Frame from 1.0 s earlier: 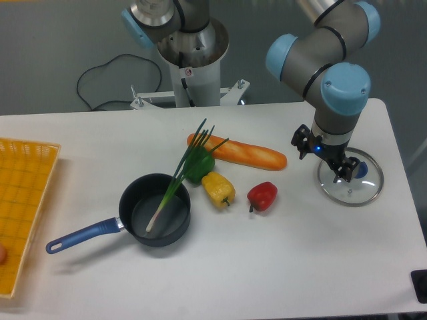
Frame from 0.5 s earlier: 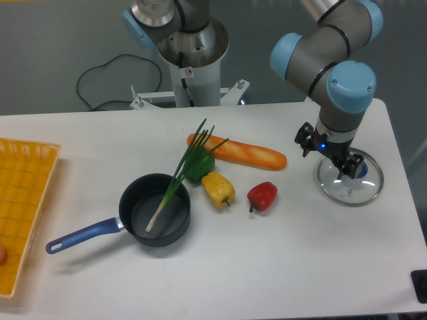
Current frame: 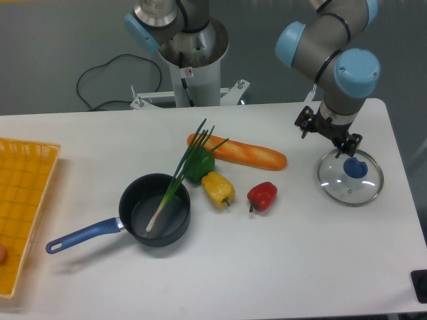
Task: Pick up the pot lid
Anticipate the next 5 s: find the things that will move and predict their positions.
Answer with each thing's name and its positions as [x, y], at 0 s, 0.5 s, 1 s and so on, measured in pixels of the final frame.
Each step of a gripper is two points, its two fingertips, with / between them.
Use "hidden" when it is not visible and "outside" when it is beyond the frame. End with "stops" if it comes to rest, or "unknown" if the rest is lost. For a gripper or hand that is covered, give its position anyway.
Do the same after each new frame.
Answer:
gripper: [336, 153]/[305, 136] [348, 143]/[316, 127] [365, 148]/[332, 134] [373, 156]/[339, 142] [375, 165]/[342, 150] [371, 171]/[339, 155] [372, 174]/[340, 157] [371, 175]/[340, 159] [374, 179]/[342, 162] [370, 178]/[339, 161] [366, 177]/[341, 163]

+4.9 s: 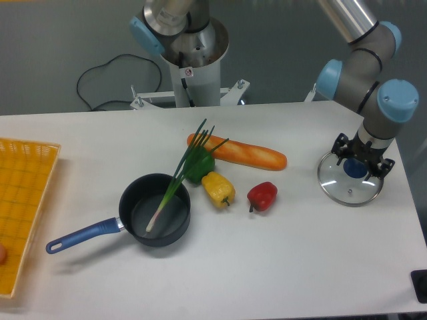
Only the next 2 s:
glass pot lid with blue knob: [350, 177] [351, 176] [352, 176] [353, 171] [353, 164]
gripper: [367, 177]/[341, 163] [365, 176]/[343, 164] [360, 175]/[346, 167] [366, 171]/[351, 164] [364, 162]/[349, 154]

